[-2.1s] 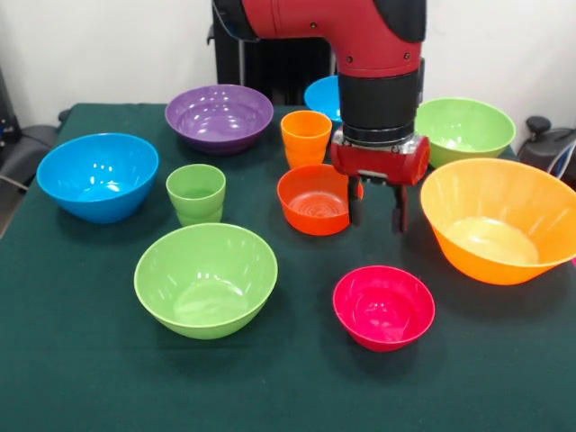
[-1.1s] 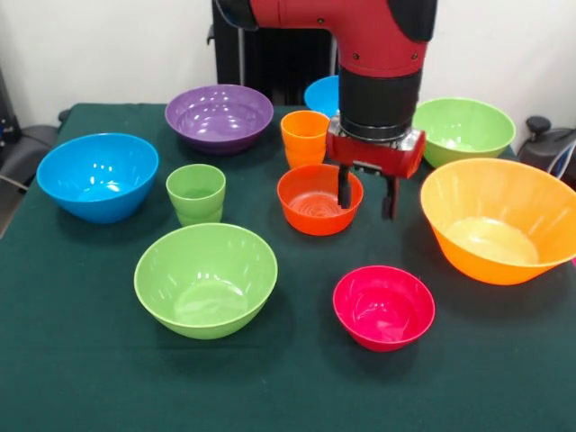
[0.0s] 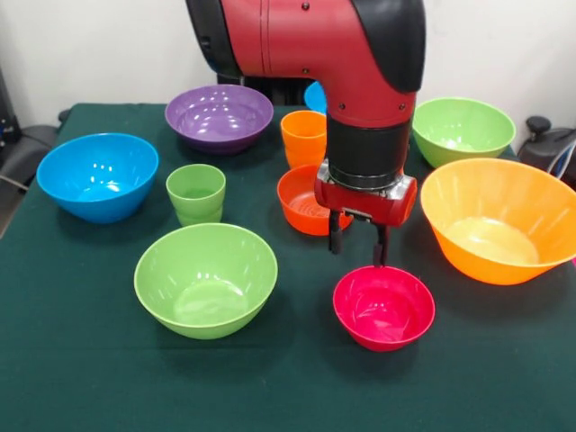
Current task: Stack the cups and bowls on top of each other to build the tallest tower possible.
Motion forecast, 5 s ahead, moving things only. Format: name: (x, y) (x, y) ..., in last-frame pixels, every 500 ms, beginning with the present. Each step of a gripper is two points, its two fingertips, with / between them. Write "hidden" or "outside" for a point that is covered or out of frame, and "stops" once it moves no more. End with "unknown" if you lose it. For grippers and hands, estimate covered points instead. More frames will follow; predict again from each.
small pink bowl: (383, 308) (381, 302) (377, 290) (383, 285) (384, 285) (381, 286) (381, 284) (383, 271) (388, 254) (390, 240) (389, 236)
gripper: (375, 266)/(343, 256) (371, 269)/(340, 258) (357, 279)/(328, 268) (353, 276)/(323, 265) (370, 267)/(336, 255) (374, 271)/(338, 257) (372, 281)/(337, 268) (382, 283)/(348, 270) (412, 257)/(381, 243) (426, 233)/(400, 217) (425, 228)/(399, 211)

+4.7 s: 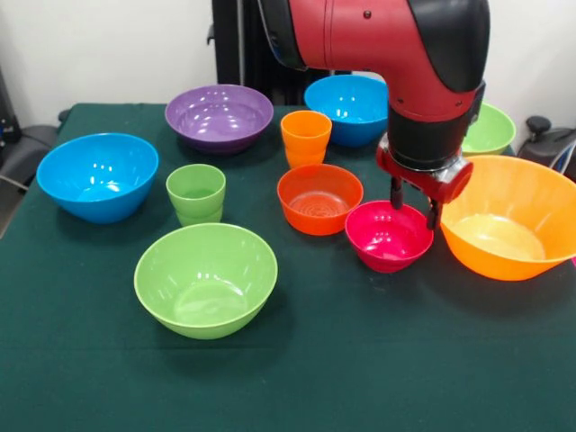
gripper: (428, 228)/(402, 212) (418, 227)/(393, 211) (404, 257)/(377, 239) (375, 294)/(343, 279) (376, 297)/(341, 287) (390, 294)/(353, 286) (417, 252)/(376, 248) (391, 190)/(350, 187) (375, 165)/(337, 162) (389, 153)/(355, 153) (396, 145)/(366, 146)

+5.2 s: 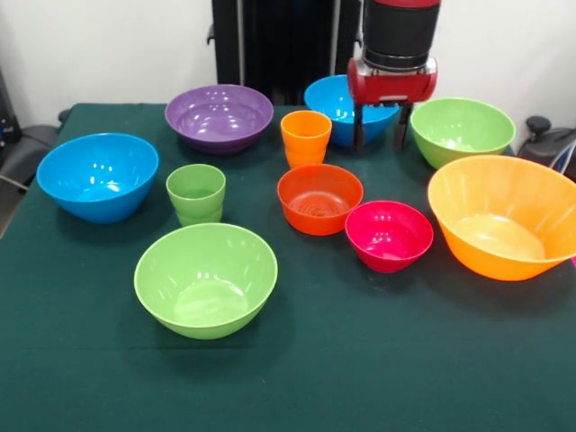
gripper: (397, 146)/(367, 148) (391, 153)/(362, 155) (375, 166)/(344, 167) (365, 176)/(335, 177) (375, 182)/(345, 182) (384, 186)/(355, 187) (370, 198)/(341, 199) (356, 207)/(326, 207) (369, 207)/(340, 207) (385, 206)/(356, 207) (372, 207)/(343, 207)

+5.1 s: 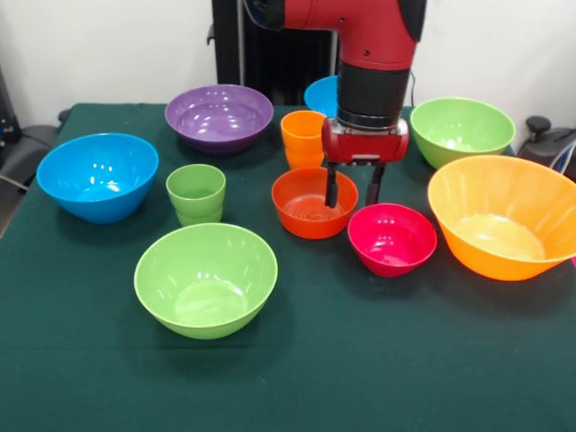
gripper: (369, 207)/(340, 207) (358, 205)/(328, 204) (355, 195)/(325, 194) (356, 190)/(324, 189) (360, 197)/(328, 195) (361, 209)/(329, 207) (363, 216)/(331, 215) (366, 217)/(333, 215) (374, 225)/(343, 224) (382, 237)/(351, 237) (383, 240)/(354, 240)

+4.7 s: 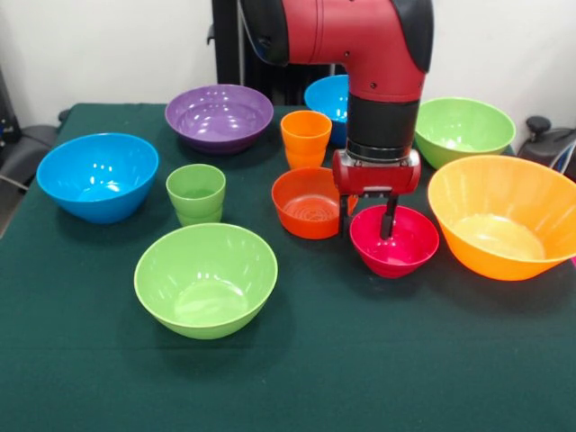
small pink bowl: (394, 240) (394, 240) (394, 240) (412, 239) (417, 242) (418, 238) (403, 183) (390, 118) (385, 93) (374, 91) (347, 105)
gripper: (383, 239)/(353, 239) (384, 240)/(354, 241) (387, 241)/(357, 241) (386, 245)/(367, 246) (387, 255)/(384, 256) (387, 244)/(387, 244) (368, 185)/(368, 185) (352, 116)/(352, 116) (355, 84)/(355, 84) (346, 93)/(346, 93) (318, 107)/(318, 107)

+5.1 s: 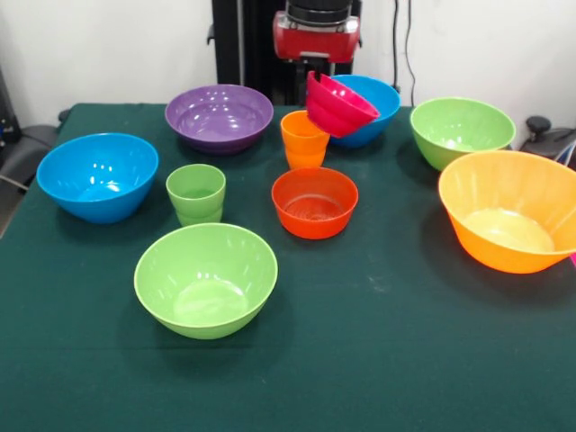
small pink bowl: (339, 105) (318, 94) (313, 88) (320, 95) (328, 105) (328, 105) (327, 108) (322, 118) (300, 135) (283, 144) (265, 155)
red-orange bowl: (315, 203) (315, 203) (315, 203) (315, 203) (315, 203) (315, 203) (315, 203) (315, 203) (315, 215) (316, 220) (316, 221)
orange cup: (306, 140) (306, 140) (306, 140) (306, 140) (316, 138) (316, 138) (315, 140) (309, 149) (288, 168) (274, 176) (268, 178)
gripper: (312, 107)/(312, 107) (290, 96)/(290, 96) (285, 90)/(285, 90) (293, 98)/(293, 98) (300, 115)/(300, 115) (300, 116)/(300, 116) (301, 116)/(301, 116) (295, 125)/(295, 125) (268, 144)/(268, 144) (249, 152)/(249, 152) (235, 159)/(235, 159)

